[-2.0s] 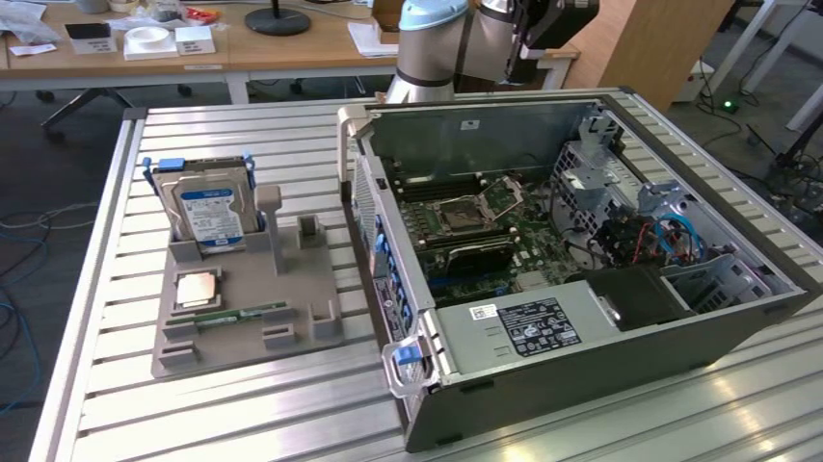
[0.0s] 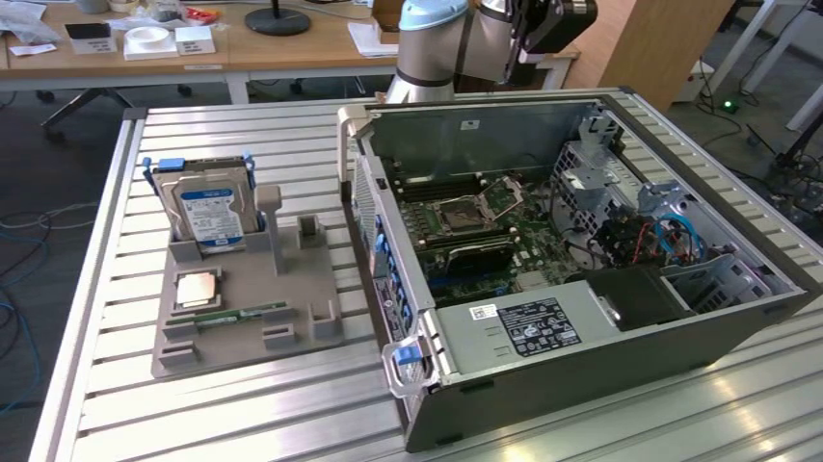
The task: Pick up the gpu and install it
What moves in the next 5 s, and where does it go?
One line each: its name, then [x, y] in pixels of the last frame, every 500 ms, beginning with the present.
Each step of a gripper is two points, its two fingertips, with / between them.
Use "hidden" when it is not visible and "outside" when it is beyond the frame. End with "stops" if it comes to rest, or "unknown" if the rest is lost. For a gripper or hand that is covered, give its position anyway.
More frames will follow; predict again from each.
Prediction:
gripper: [515, 86]/[515, 87] [512, 95]/[512, 95] [509, 103]/[509, 104] [506, 112]/[507, 112] [504, 119]/[504, 120] [501, 127]/[501, 127] [500, 129]/[500, 129] [499, 132]/[499, 132] [497, 139]/[497, 140] [495, 146]/[495, 147] [493, 153]/[493, 154]

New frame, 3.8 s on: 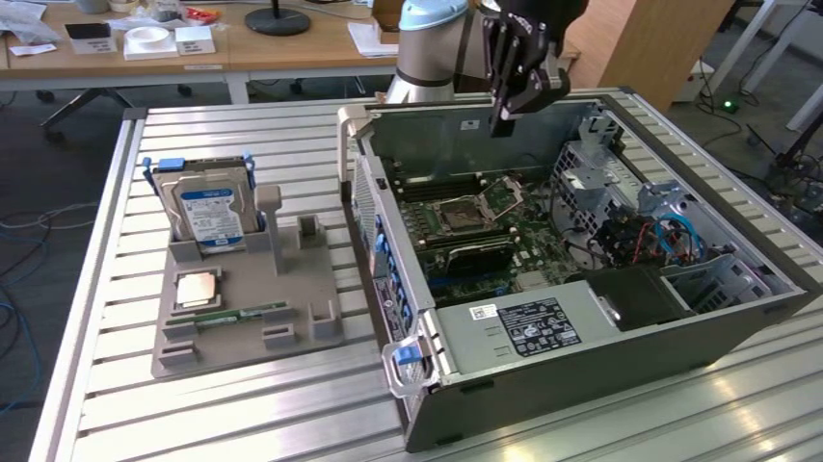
gripper: [498, 136]/[498, 136] [495, 143]/[496, 144] [493, 151]/[494, 151] [491, 157]/[492, 158] [490, 163]/[490, 163] [488, 170]/[488, 170] [486, 176]/[486, 176] [484, 182]/[484, 183] [483, 185]/[483, 186] [482, 190]/[482, 191] [481, 193]/[481, 193]

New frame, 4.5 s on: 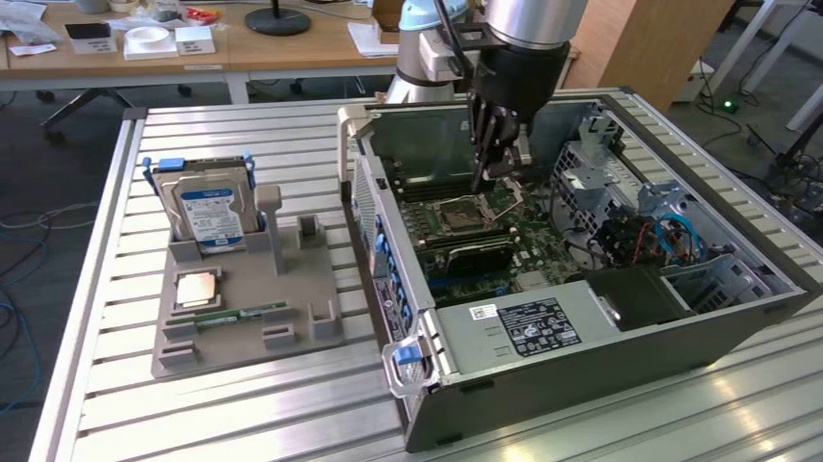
gripper: [482, 190]/[482, 191] [481, 193]/[481, 193] [481, 193]/[481, 194] [479, 198]/[480, 198] [478, 202]/[478, 203] [478, 203]/[478, 203] [478, 203]/[478, 203] [478, 204]/[478, 205] [476, 210]/[476, 210] stops

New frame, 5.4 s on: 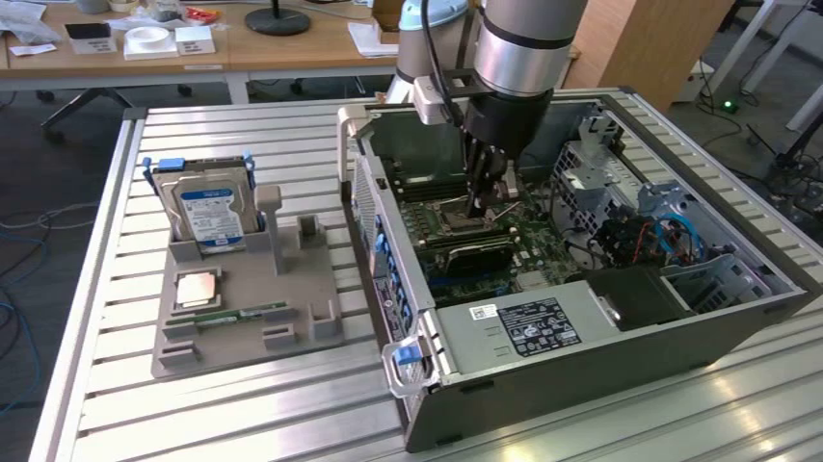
gripper: [474, 215]/[474, 216] [474, 215]/[474, 216] [474, 217]/[474, 217] [473, 220]/[473, 220] [472, 223]/[472, 223] [471, 226]/[471, 227] [471, 228]/[471, 228] [471, 228]/[471, 229] [471, 230]/[471, 231] stops

